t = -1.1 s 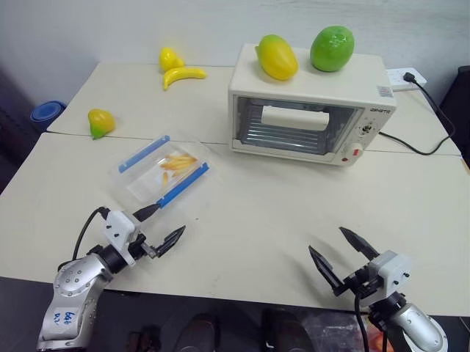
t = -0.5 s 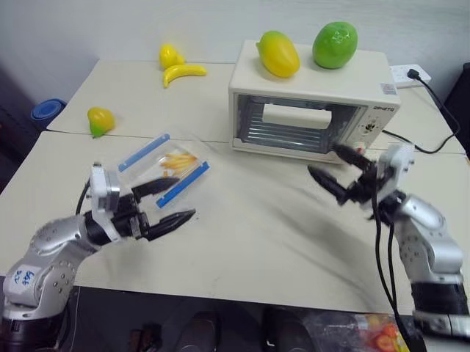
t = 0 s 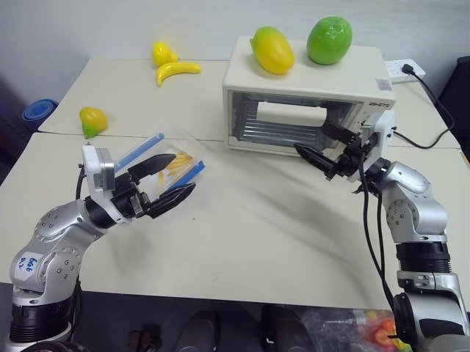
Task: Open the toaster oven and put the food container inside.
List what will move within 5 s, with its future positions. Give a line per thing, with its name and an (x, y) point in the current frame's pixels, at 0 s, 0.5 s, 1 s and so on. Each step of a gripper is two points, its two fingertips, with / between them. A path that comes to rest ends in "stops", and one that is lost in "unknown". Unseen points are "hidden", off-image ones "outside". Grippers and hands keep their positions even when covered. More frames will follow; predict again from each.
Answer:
glass toaster oven door with white handle: (289, 122) (282, 145) (280, 167) (275, 176) (274, 177) (276, 178) (269, 177) (271, 177) (277, 178) (269, 177) (269, 177)
clear food container with blue clips and fries: (156, 171) (153, 172) (155, 171) (155, 171) (157, 171) (159, 171) (151, 174) (165, 175) (215, 155) (267, 154) (268, 160)
left gripper: (176, 155)/(195, 184) (196, 146)/(209, 164) (231, 149)/(232, 153) (226, 186)/(227, 188) (148, 208)/(163, 206) (64, 216)/(93, 211) (118, 184)/(122, 189) (130, 177)/(132, 183) (177, 146)/(178, 150) (225, 144)/(226, 149) (202, 145)/(211, 155)
right gripper: (322, 125)/(294, 144) (311, 156)/(284, 181) (315, 193)/(290, 219) (329, 197)/(307, 225) (312, 180)/(294, 213) (290, 177)/(276, 215) (293, 177)/(277, 216) (305, 184)/(287, 221) (325, 198)/(304, 232) (333, 208)/(308, 240) (319, 202)/(305, 221)

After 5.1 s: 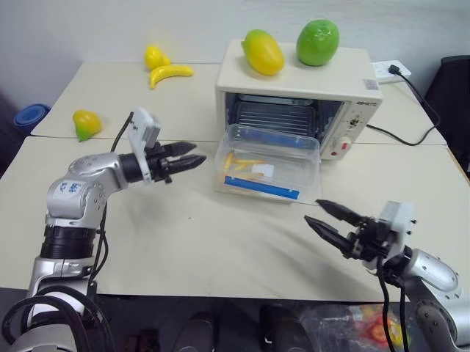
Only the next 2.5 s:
glass toaster oven door with white handle: (269, 177) (273, 177) (269, 177) (268, 177) (272, 151) (277, 122)
clear food container with blue clips and fries: (268, 162) (278, 146) (278, 124) (275, 121) stops
left gripper: (196, 145)/(206, 157) (238, 172)/(239, 175) (236, 152)/(238, 155) (200, 162)/(205, 177) (170, 161)/(183, 189) (164, 153)/(182, 180)
right gripper: (316, 200)/(304, 216) (291, 180)/(289, 183) (293, 159)/(292, 162) (315, 179)/(314, 182) (329, 169)/(327, 172) (323, 135)/(321, 138)

